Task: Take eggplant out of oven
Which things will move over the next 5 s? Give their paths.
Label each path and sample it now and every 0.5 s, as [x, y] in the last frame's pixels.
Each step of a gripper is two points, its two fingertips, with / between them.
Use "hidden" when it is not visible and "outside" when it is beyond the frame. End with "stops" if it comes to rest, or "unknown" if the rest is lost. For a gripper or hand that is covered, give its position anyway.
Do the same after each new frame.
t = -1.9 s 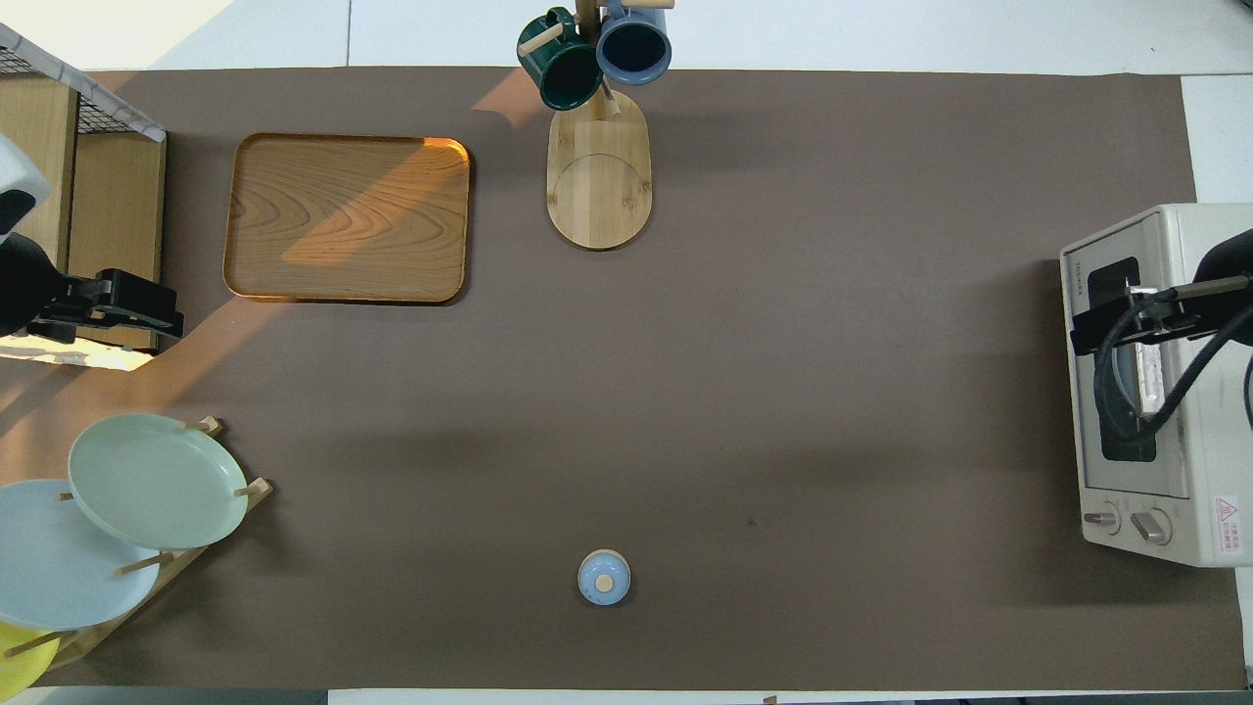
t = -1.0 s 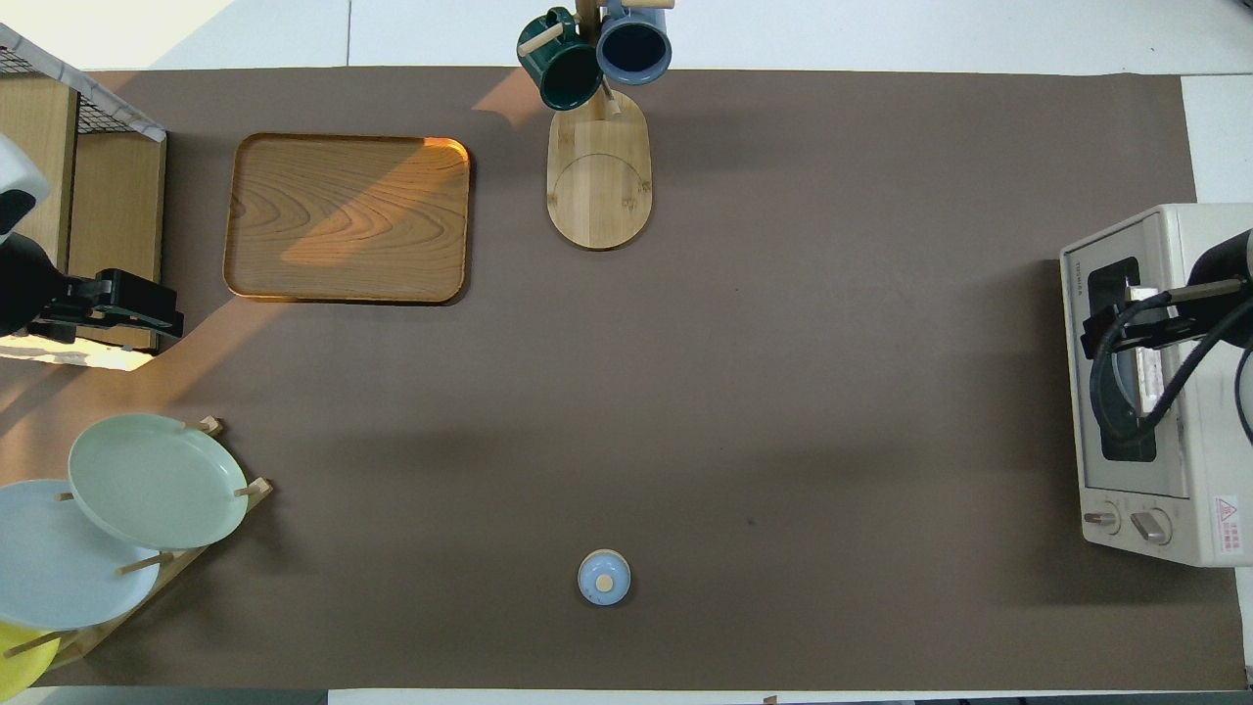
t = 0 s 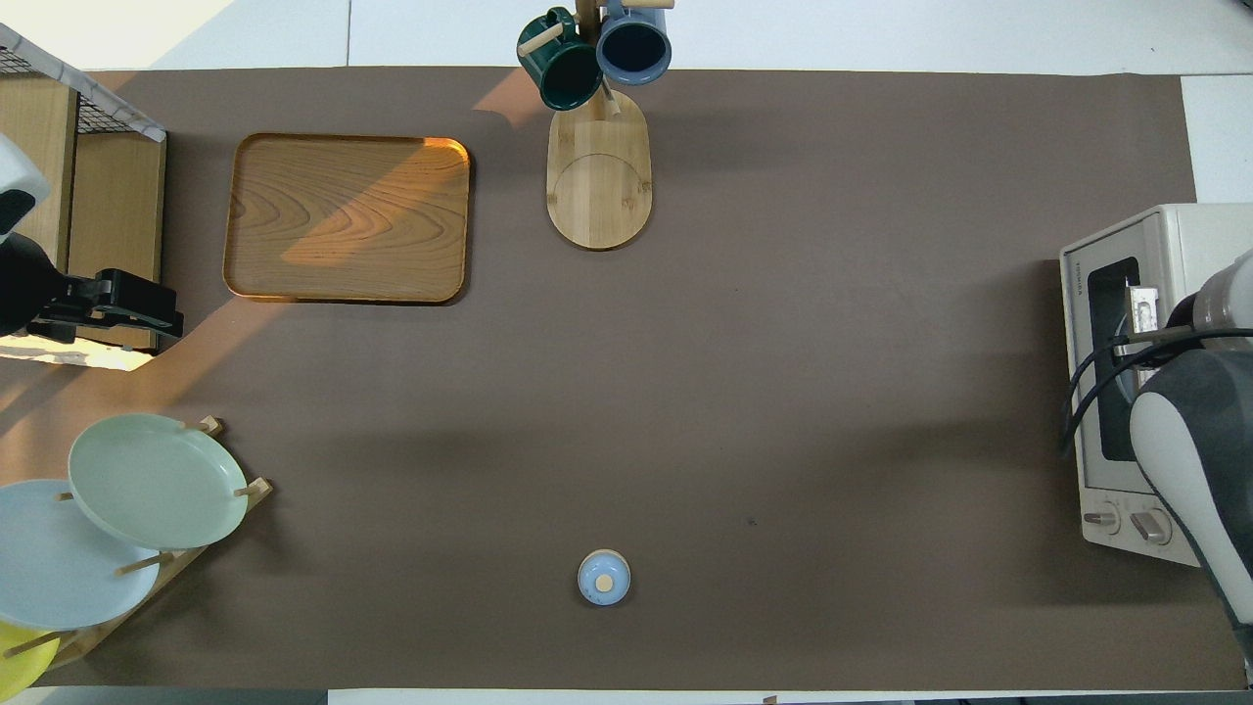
toaster oven door: [1124, 356] [1124, 356] [1110, 357] [1066, 361] [1027, 365] [1022, 366] stops
light blue plate: hidden hidden hidden hidden hidden hidden hidden hidden [1098, 354] hidden [715, 386]
robot's left gripper: [170, 323]/[69, 330] [170, 323]/[69, 330] [170, 323]/[69, 330] [167, 325]/[80, 330] [133, 329]/[130, 330] [137, 328]/[127, 328] [171, 322]/[77, 328] [168, 323]/[85, 328] [134, 327]/[132, 327] [142, 326]/[124, 327] [172, 319]/[73, 325]
robot's right gripper: [1151, 357]/[1150, 357] [1159, 360]/[1158, 360] [1149, 358]/[1148, 358] [1023, 356]/[1022, 356] [949, 359]/[948, 359] [919, 353]/[919, 353] [1016, 349]/[962, 353] [1047, 375]/[994, 381] [1034, 382]/[1030, 383] [913, 379]/[911, 380] [702, 391]/[700, 392]

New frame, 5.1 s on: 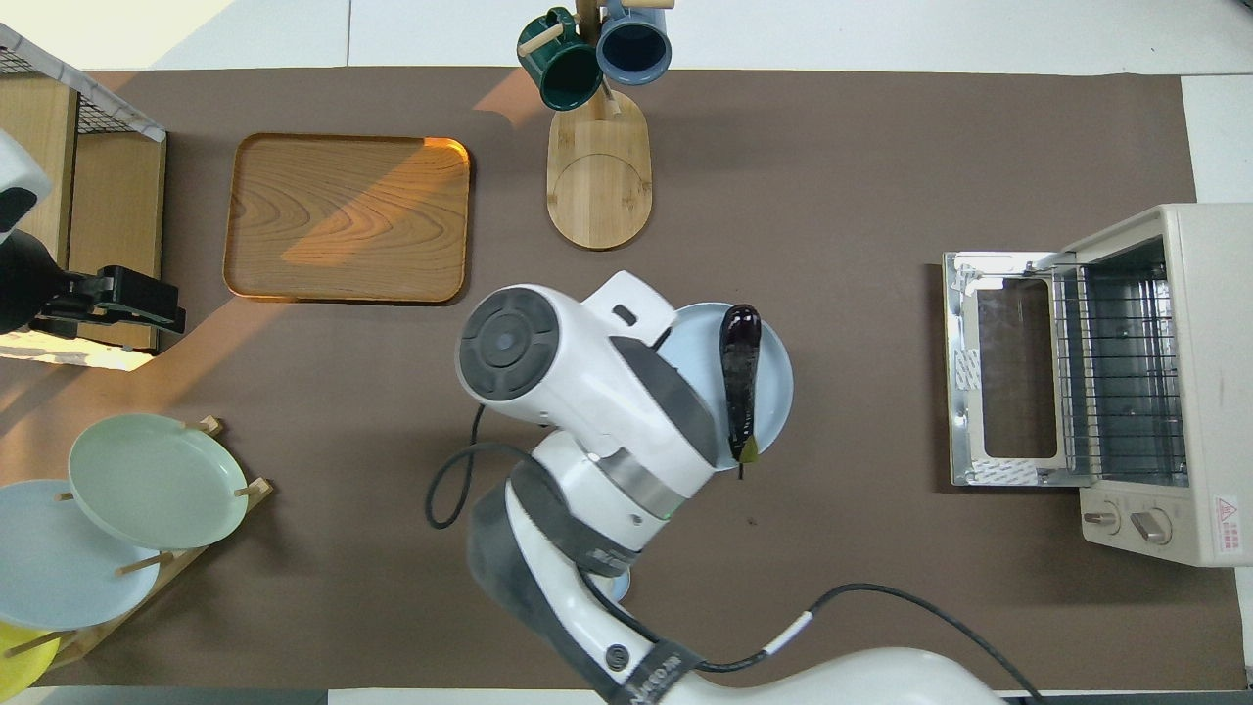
toaster oven door: [1014, 368] [1014, 368] [1014, 368] [1014, 368] [1014, 368] [1014, 368] [1014, 368] [1018, 366] [1083, 360] [1123, 356] [1124, 356]
light blue plate: [715, 386] [589, 415] stops
dark purple eggplant: [740, 384] [618, 419] [582, 413] hidden [582, 419] [582, 419] [582, 419] [583, 419] [587, 418] [582, 407] [469, 304]
robot's left gripper: [172, 319]/[70, 325] [163, 309]/[62, 317] [162, 305]/[60, 313] [166, 295]/[65, 303] [314, 306]/[221, 305] [526, 364]/[449, 352] [613, 399]/[543, 392] [620, 401]/[552, 403] [616, 402]/[569, 407] [600, 390]/[575, 394] [483, 278]/[456, 284]
robot's right gripper: [647, 394]/[645, 394] [521, 422]/[519, 422] [521, 404]/[493, 404] [642, 340]/[641, 340] [853, 379]/[852, 379] [912, 384]/[912, 384] [941, 375]/[941, 375] [948, 373]/[947, 374] [1082, 361]/[1081, 361] [1148, 372]/[1142, 374] [1161, 348]/[1098, 360]

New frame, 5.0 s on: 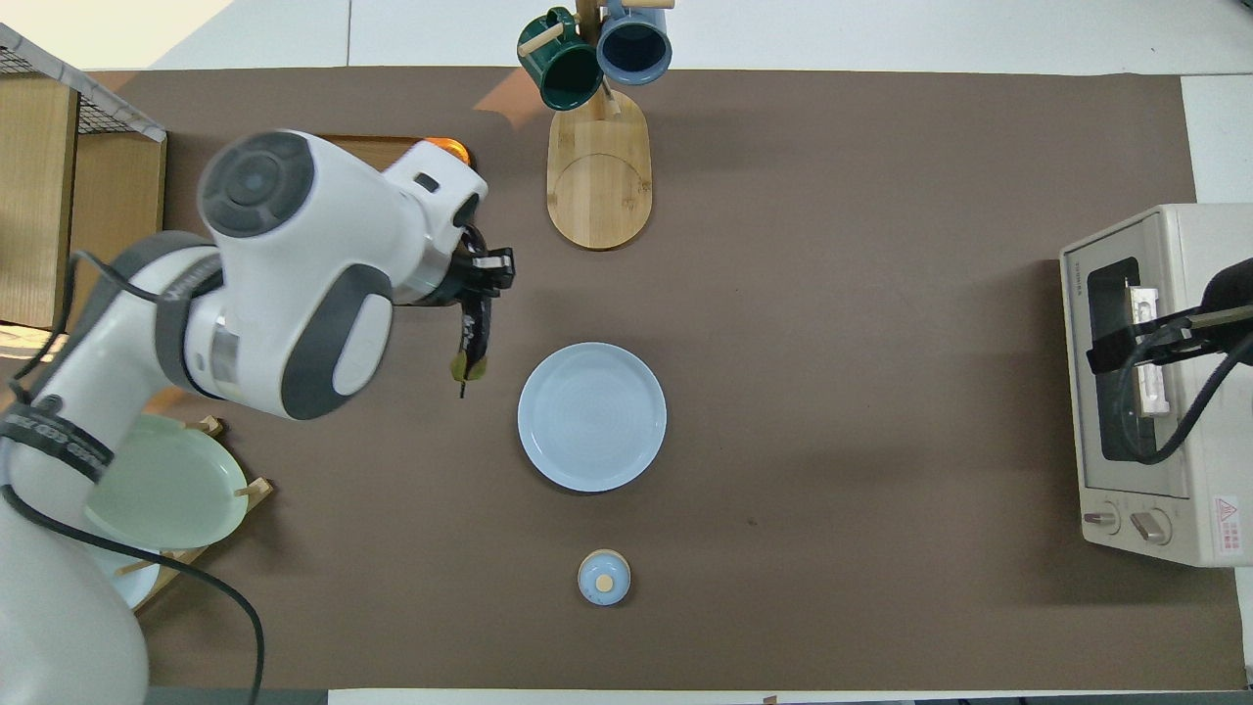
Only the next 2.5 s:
dark purple eggplant: [472, 305] [415, 269] [359, 233] [339, 217] stops
robot's left gripper: [493, 285]/[465, 290] [349, 223]/[323, 228] [351, 204]/[329, 209] [355, 198]/[326, 203] [309, 177]/[236, 189] [211, 232]/[121, 249]
robot's right gripper: [1161, 349]/[1101, 361] [1146, 332]/[1052, 352] [1142, 327]/[1048, 347] [1147, 327]/[1051, 345] [1164, 325]/[1063, 338] [1179, 322]/[1074, 325]

